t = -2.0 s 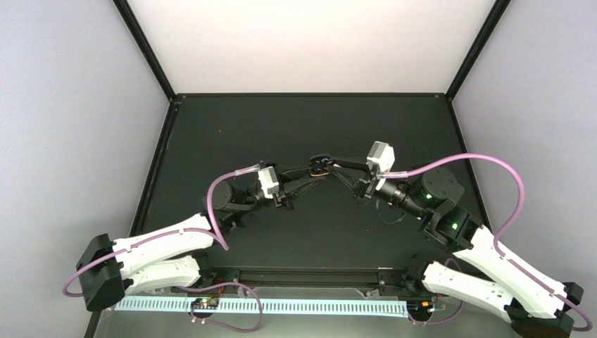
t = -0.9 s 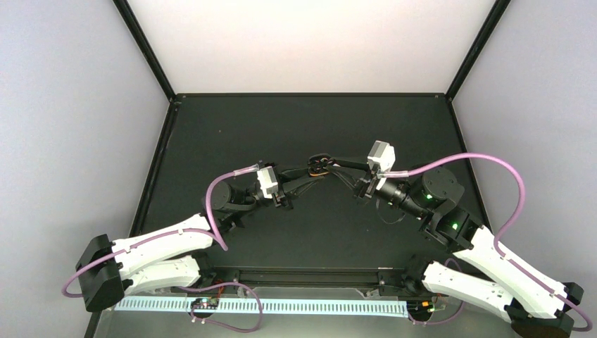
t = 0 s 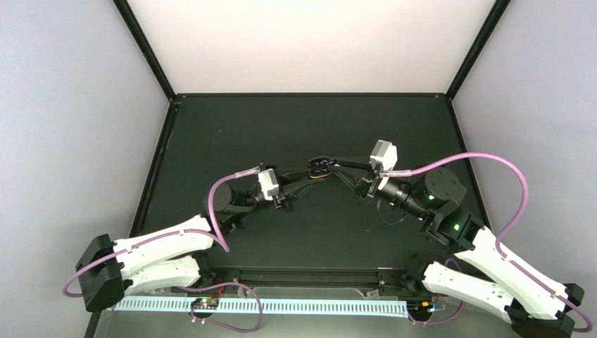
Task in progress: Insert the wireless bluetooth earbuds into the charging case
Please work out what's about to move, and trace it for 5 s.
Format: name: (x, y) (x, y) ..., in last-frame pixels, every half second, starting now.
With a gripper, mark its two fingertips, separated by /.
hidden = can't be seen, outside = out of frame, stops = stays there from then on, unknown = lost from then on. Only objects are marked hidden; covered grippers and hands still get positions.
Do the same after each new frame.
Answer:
black charging case with gold rim: (320, 167) (309, 178) (304, 186) (309, 189) (312, 169) (276, 175) (277, 183) (278, 190) (293, 196) (309, 202) (312, 205)
left gripper: (316, 168)/(321, 179) (303, 177)/(308, 189) (297, 182)/(303, 195) (306, 182)/(309, 195) (307, 167)/(312, 177) (273, 174)/(280, 183) (273, 182)/(279, 190) (274, 189)/(280, 198) (290, 193)/(293, 204) (306, 197)/(307, 210) (308, 200)/(309, 213)
right gripper: (331, 161)/(329, 167) (342, 164)/(340, 171) (344, 167)/(343, 175) (332, 173)/(330, 180) (332, 175)/(330, 182) (312, 206)/(328, 221) (312, 212)/(325, 223) (312, 217)/(322, 223) (322, 200)/(322, 216) (332, 183)/(323, 209) (333, 178)/(321, 206)

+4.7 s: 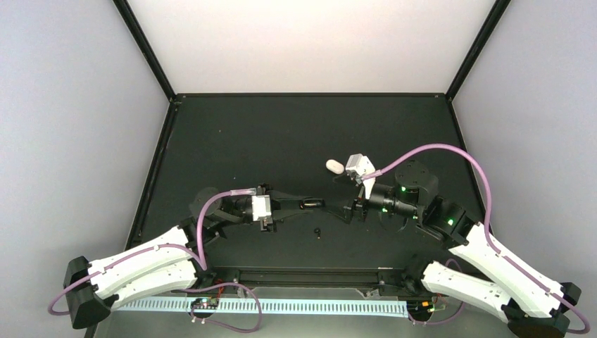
black charging case with gold rim: (312, 204) (312, 206) (311, 208) (306, 211) (305, 216) (309, 216) (312, 211) (316, 204) stops
left gripper: (309, 198)/(310, 211) (308, 201)/(308, 214) (307, 205)/(307, 217) (301, 207)/(302, 218) (301, 210)/(301, 222) (304, 210)/(304, 224) (309, 205)/(309, 221) (313, 199)/(313, 217) stops
right gripper: (334, 179)/(323, 207) (331, 177)/(320, 204) (329, 175)/(317, 201) (328, 175)/(319, 203) (321, 193)/(317, 217) (316, 207)/(316, 222) (318, 206)/(318, 218) (321, 200)/(322, 212) stops

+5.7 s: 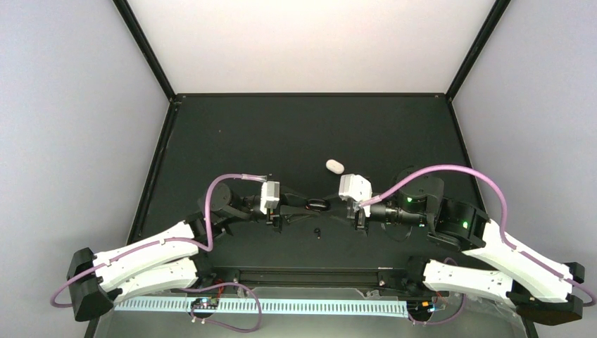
right gripper: (323, 198)/(324, 214) (324, 185)/(326, 215) (318, 189)/(321, 215) (313, 197)/(316, 214) (314, 198)/(316, 213) (318, 197)/(319, 214) (320, 198)/(320, 213) (322, 197)/(322, 212) (322, 198)/(323, 212) (323, 196)/(325, 215) (324, 193)/(328, 218)

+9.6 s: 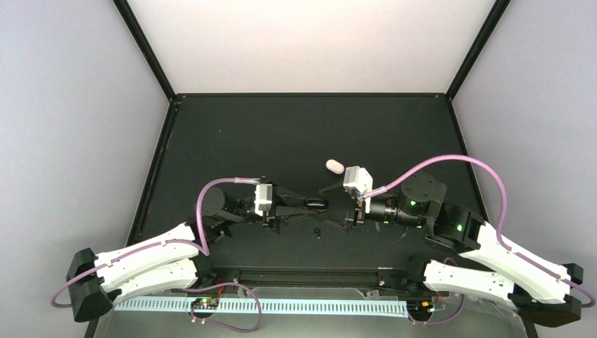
black charging case with gold rim: (316, 204) (313, 207) (312, 209) (310, 211) (310, 216) (310, 216) (313, 211) (314, 205) (314, 202) stops
left gripper: (312, 199)/(314, 214) (311, 203)/(312, 217) (307, 205)/(309, 220) (304, 207)/(304, 222) (303, 211)/(305, 226) (304, 211)/(306, 228) (306, 202)/(310, 224) (307, 198)/(314, 225) (306, 196)/(316, 223) (306, 195)/(317, 219) (309, 196)/(319, 215)
right gripper: (319, 191)/(321, 218) (323, 188)/(322, 216) (330, 178)/(325, 205) (320, 188)/(319, 211) (309, 202)/(313, 211) (307, 205)/(312, 210) (310, 199)/(315, 205) (312, 194)/(316, 200) stops

